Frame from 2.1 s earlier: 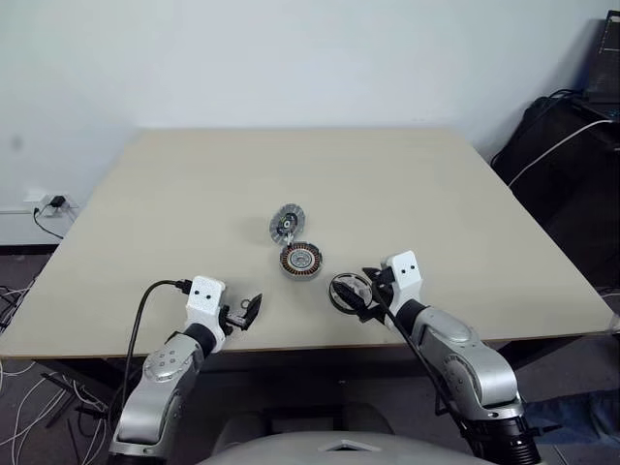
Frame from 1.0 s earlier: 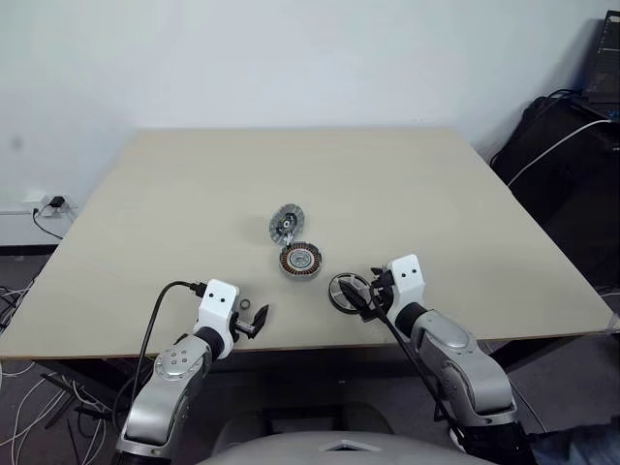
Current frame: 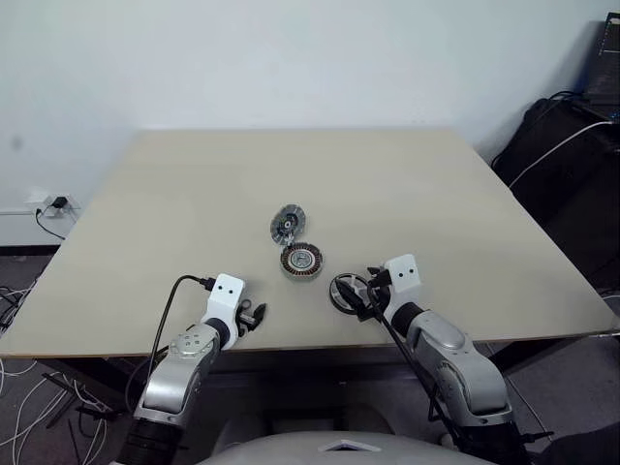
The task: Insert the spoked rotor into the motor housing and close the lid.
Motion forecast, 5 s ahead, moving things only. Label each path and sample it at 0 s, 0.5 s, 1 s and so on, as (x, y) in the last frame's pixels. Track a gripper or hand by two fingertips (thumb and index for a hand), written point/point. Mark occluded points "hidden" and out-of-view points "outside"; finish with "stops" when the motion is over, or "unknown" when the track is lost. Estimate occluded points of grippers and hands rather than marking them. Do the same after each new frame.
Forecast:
small metal ring: (245, 304) (244, 305) (286, 255) (298, 255) (302, 259) (301, 261) (301, 261) (301, 261) (300, 260) hidden hidden
left gripper: (235, 298)/(265, 304) (240, 302)/(251, 306) (282, 252)/(290, 256) (294, 252)/(302, 256) (297, 257)/(308, 261) (288, 259)/(307, 267) (261, 267)/(287, 273) (232, 287)/(265, 288) stops
right gripper: (335, 280)/(367, 268) (334, 281)/(366, 269) (333, 281)/(365, 269) (333, 279)/(365, 268) (333, 279)/(366, 269) (332, 281)/(365, 270) (325, 278)/(351, 267) (319, 272)/(334, 263) (298, 261)/(306, 255) (292, 258)/(299, 254) (290, 257)/(296, 253)

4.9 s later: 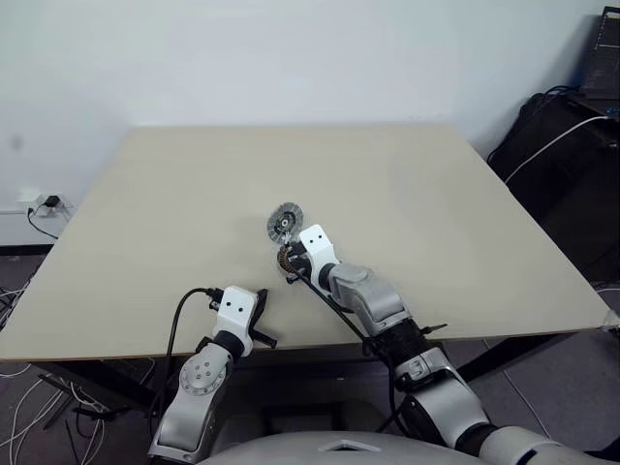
spoked rotor: (350, 294) (346, 292) (346, 292) (346, 292) (348, 292) (347, 291) (345, 291) (344, 290) (331, 268) (299, 243) (294, 246)
right gripper: (290, 258)/(296, 254) (290, 254)/(296, 249) (320, 254)/(329, 250) (350, 262)/(361, 254) (366, 282)/(362, 266) (376, 296)/(361, 273) (365, 299)/(353, 272) (361, 295)/(356, 287) (348, 275)/(345, 267) (315, 249)/(310, 240) (307, 251)/(301, 243)

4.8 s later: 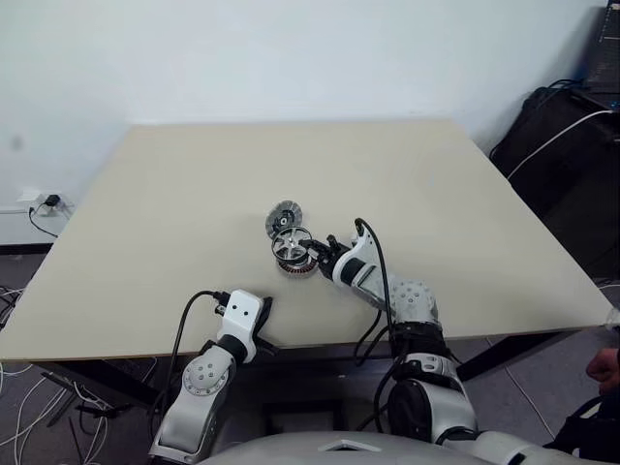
spoked rotor: (293, 246) (295, 246) (296, 254) (296, 255) (296, 257) (304, 259) (309, 261) (309, 260) hidden (317, 239) (352, 228)
motor housing with copper coils: (296, 260) (296, 260) (296, 260) (296, 260) (296, 260) (304, 263) (309, 264) (309, 264) hidden hidden (309, 264)
round grey motor lid: (283, 222) (283, 222) (283, 222) (283, 222) (283, 222) (291, 224) (296, 225) stops
right gripper: (306, 251)/(299, 242) (308, 252)/(302, 243) (314, 257)/(299, 234) (329, 259)/(320, 243) (345, 262)/(340, 252) (342, 276)/(337, 265) (339, 278)/(335, 269) (338, 279)/(334, 269) (338, 279)/(334, 269) (338, 279)/(334, 269) (336, 284)/(337, 274)
hand on the left: outside outside outside outside outside outside (544, 184)/(492, 192) (358, 234)/(335, 246) (305, 245)/(284, 254) (304, 236)/(283, 246) (346, 231)/(318, 234)
hand on the right: (601, 387)/(588, 372) (599, 381)/(585, 369) (568, 350)/(560, 334) (439, 303)/(426, 290) (310, 257)/(293, 245) (317, 261)/(296, 246) (324, 264)/(300, 248) (319, 256)/(300, 244) (320, 250)/(300, 235) (323, 246)/(309, 229) (369, 238)/(357, 227)

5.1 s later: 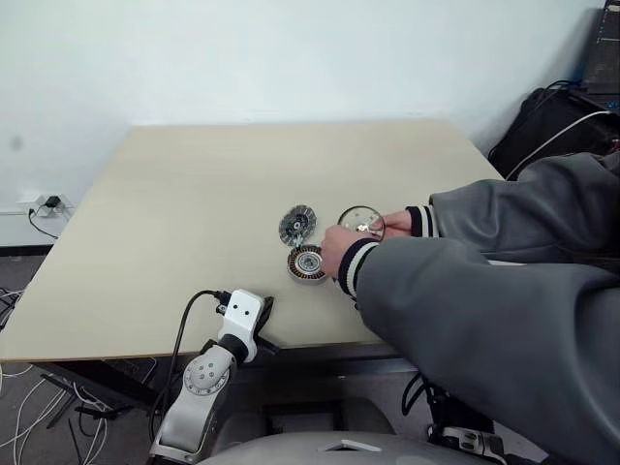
spoked rotor: (360, 226) (362, 258) (363, 278) stops
right gripper: (335, 285)/(337, 275) (333, 291)/(349, 284) (330, 295)/(355, 289) (325, 287)/(348, 281) (325, 257)/(344, 252) (310, 262)/(321, 257) (303, 265)/(311, 260) (302, 265)/(310, 261) (351, 261)/(359, 256) (376, 267)/(380, 261) (381, 279)/(374, 264)
hand on the left: (356, 231)/(326, 232) (423, 203)/(387, 210) (531, 198)/(506, 213) outside outside outside outside outside outside outside outside
hand on the right: (380, 236)/(369, 227) (383, 256)/(365, 252) (396, 264)/(369, 255) outside outside outside outside outside outside outside outside

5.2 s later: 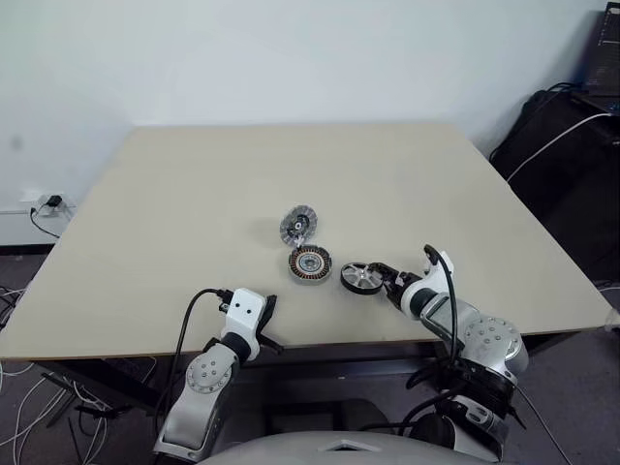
spoked rotor: (361, 278) (358, 279) (359, 280) (338, 270) (312, 257) (309, 257) stops
right gripper: (382, 284)/(369, 264) (380, 291)/(367, 268) (374, 294)/(370, 286) (353, 282)/(350, 274) (328, 268)/(324, 260) (324, 267)/(320, 258) (323, 266)/(316, 256) (330, 266)/(318, 251) (315, 261)/(313, 249) (299, 257)/(308, 248) (304, 268)/(310, 253)

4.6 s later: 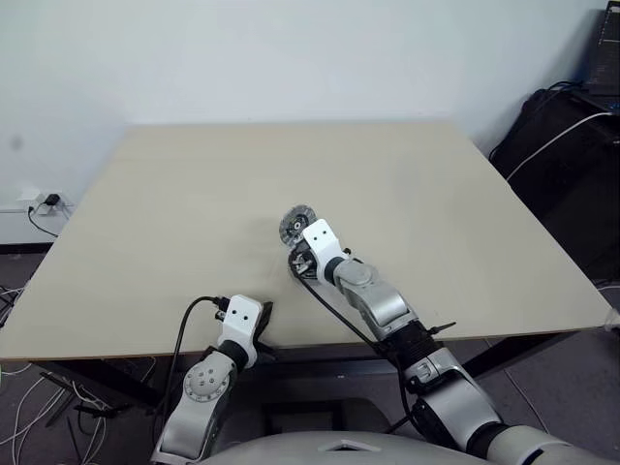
spoked rotor: (309, 262) (309, 262) (309, 262) (309, 262) (309, 262) (313, 265) (331, 276) (333, 277) (334, 278) (330, 278) (327, 281)
motor housing with copper coils: (309, 264) (309, 264) (309, 264) (309, 264) (309, 265) (312, 268) (331, 278) (333, 279) (334, 280) (330, 280) (327, 283)
round grey motor lid: (298, 225) (298, 225) (298, 225) (298, 225) (298, 225) (304, 229) (347, 238) (354, 242) (361, 245) (359, 249) (356, 253)
right gripper: (300, 262)/(311, 253) (305, 270)/(310, 253) (310, 277)/(312, 252) (314, 281)/(315, 252) (309, 276)/(311, 253) (308, 277)/(313, 256) (320, 284)/(333, 267) (318, 283)/(330, 268) (316, 282)/(327, 268) (307, 285)/(318, 271) (314, 292)/(320, 272)

